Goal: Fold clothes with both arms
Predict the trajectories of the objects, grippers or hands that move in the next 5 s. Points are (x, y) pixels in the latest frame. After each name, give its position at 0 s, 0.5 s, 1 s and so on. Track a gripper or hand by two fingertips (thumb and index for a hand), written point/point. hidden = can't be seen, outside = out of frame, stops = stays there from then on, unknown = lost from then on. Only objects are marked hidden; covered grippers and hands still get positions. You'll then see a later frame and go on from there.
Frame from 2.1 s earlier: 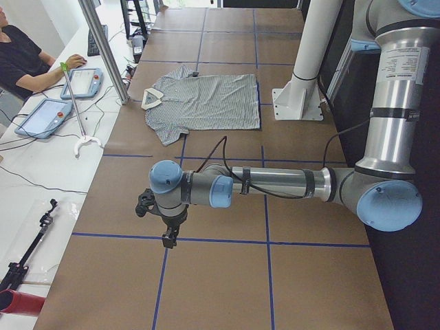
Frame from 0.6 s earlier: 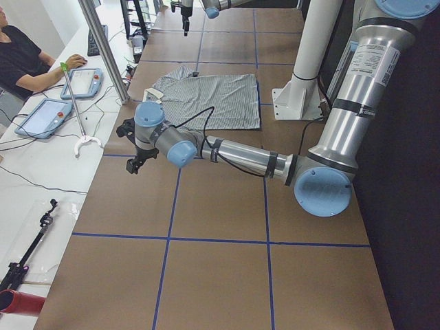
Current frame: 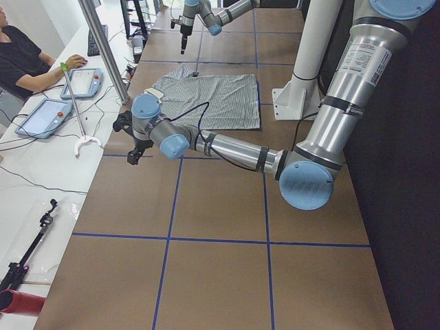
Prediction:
robot's left gripper: (136, 163)/(150, 147) (138, 161)/(150, 145) (138, 160)/(150, 144) (138, 160)/(150, 144) (138, 160)/(150, 143) (138, 159)/(150, 143) (138, 159)/(150, 143) (138, 159)/(150, 143) (137, 158)/(149, 141) (137, 153)/(148, 136) (152, 141)/(156, 125)
robot's right gripper: (183, 56)/(183, 50) (181, 65)/(182, 59) (183, 69)/(183, 63) (183, 70)/(183, 65) (183, 68)/(183, 68) (182, 67)/(182, 66) (182, 67)/(182, 67) (170, 75)/(170, 75) (167, 85)/(167, 84) (169, 87)/(168, 79) (177, 71)/(177, 63)

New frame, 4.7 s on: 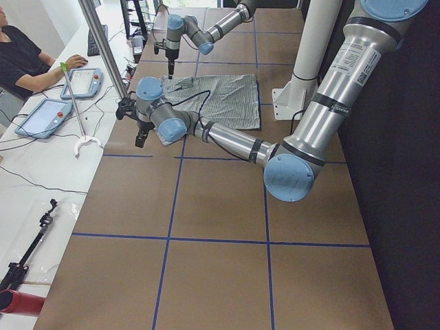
human hand on the left: (80, 58)/(87, 62) (80, 58)/(87, 62) (80, 58)/(87, 62) (76, 57)/(83, 58) (72, 56)/(79, 54) (36, 38)/(37, 34) (8, 26)/(6, 20) (8, 26)/(4, 20) stops
robot's left gripper: (141, 146)/(149, 129) (163, 142)/(165, 127) (168, 146)/(168, 133) (165, 148)/(165, 135) (165, 149)/(165, 137) (164, 148)/(164, 140) (165, 141)/(165, 141) (168, 120)/(168, 120) (173, 109)/(173, 109) (172, 106)/(172, 106) (171, 104)/(171, 103)
robot's right gripper: (171, 80)/(171, 72) (183, 62)/(184, 55) (189, 57)/(189, 50) stops

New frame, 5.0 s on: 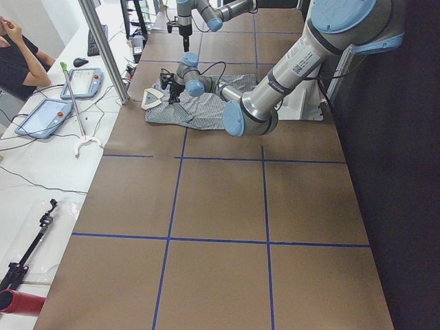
robot's left gripper: (171, 104)/(171, 103) (172, 105)/(170, 97) (184, 110)/(183, 97) (197, 103)/(198, 89) (200, 98)/(201, 83) (201, 96)/(202, 81) (201, 95)/(202, 81) (201, 95)/(202, 80) (201, 95)/(202, 80) (201, 97)/(202, 83) (211, 115)/(209, 101)
robot's right gripper: (188, 59)/(188, 52) (188, 58)/(188, 51) (200, 59)/(200, 52) (227, 67)/(228, 61) (246, 75)/(248, 68) (251, 80)/(253, 73) (251, 81)/(253, 73) (251, 81)/(252, 74) (252, 80)/(252, 77) (250, 76)/(250, 76) (246, 71)/(246, 71)

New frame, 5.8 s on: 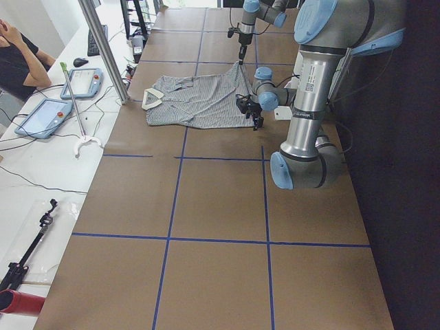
striped polo shirt: (206, 100) (206, 100) (206, 100) (206, 99) (210, 99) (215, 99) (220, 98) (219, 99) (207, 102) (200, 103) (197, 103)
human hand on the left: (3, 27)/(0, 22) (4, 27)/(1, 22) (5, 27)/(1, 23) (6, 27)/(2, 23) (5, 29)/(2, 24) (3, 31)/(1, 27) (1, 33)/(0, 29) (3, 32)/(3, 28) (18, 28)/(21, 23) (38, 35)/(43, 33) (46, 50)/(52, 52)
robot's left gripper: (255, 130)/(248, 119) (262, 131)/(255, 121) (261, 129)/(256, 122) (259, 123)/(259, 123) (258, 118)/(258, 118) (262, 117)/(262, 117) (276, 111)/(276, 110) (273, 106)/(273, 106) (238, 107)/(238, 107) (208, 109)/(208, 109) (181, 115)/(181, 115)
robot's right gripper: (241, 65)/(241, 65) (241, 65)/(241, 65) (241, 65)/(241, 65) (241, 65)/(241, 65) (241, 65)/(241, 65) (251, 66)/(251, 66) (267, 63)/(267, 62) (258, 61)/(258, 61) (226, 62)/(226, 62) (200, 62)/(200, 61) (189, 70)/(189, 70)

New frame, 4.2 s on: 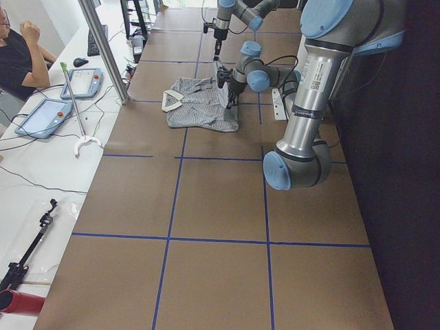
human hand on the left: (23, 27)/(27, 21) (45, 38)/(51, 39) (44, 56)/(50, 57) (38, 75)/(43, 76) (33, 90)/(37, 93) (35, 89)/(39, 91) (36, 88)/(39, 91) (38, 86)/(41, 88) (44, 71)/(49, 73) (50, 58)/(56, 59) (52, 58)/(58, 57)
human hand on the right: outside outside outside outside (54, 60)/(58, 58) outside outside outside outside (55, 55)/(61, 52) (55, 52)/(62, 50)
robot's left gripper: (228, 109)/(228, 108) (198, 110)/(198, 109) (178, 119)/(178, 119) (175, 126)/(175, 126) (175, 121)/(175, 121) (175, 122)/(174, 116) (176, 123)/(174, 110) (176, 115)/(176, 101) (178, 109)/(177, 94) stops
robot's right gripper: (216, 61)/(216, 61) (195, 64)/(195, 64) (187, 71)/(187, 71) (182, 72)/(182, 72) (181, 73)/(181, 72) (181, 74)/(182, 72) (184, 75)/(185, 69) (202, 77)/(204, 72) (215, 78)/(219, 72) (218, 81)/(221, 75) (217, 82)/(220, 76)

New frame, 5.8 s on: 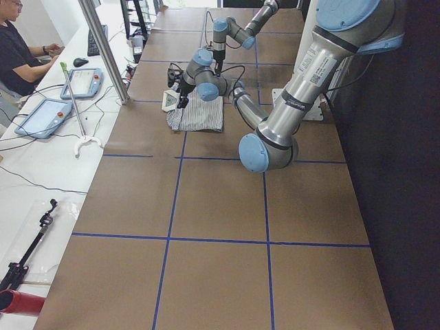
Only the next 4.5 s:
striped polo shirt: (196, 103) (204, 97) (226, 90) stops
human hand on the left: (56, 57)/(61, 55) (57, 60)/(61, 60) (69, 27)/(70, 22) outside outside outside outside outside outside outside
human hand on the right: (56, 48)/(63, 47) (56, 37)/(62, 36) outside outside outside outside outside outside outside outside
robot's left gripper: (179, 108)/(178, 94) (180, 106)/(179, 91) (183, 103)/(182, 88) (189, 101)/(188, 87) (208, 102)/(205, 88) (234, 104)/(227, 92) (236, 115)/(228, 104) (237, 117)/(229, 107) (238, 117)/(231, 108) (236, 116)/(233, 111)
robot's right gripper: (219, 79)/(219, 79) (231, 73)/(231, 72) (258, 72)/(258, 71) (269, 73)/(270, 70) (254, 67)/(256, 62) (234, 59)/(236, 55) (228, 59)/(231, 56) stops

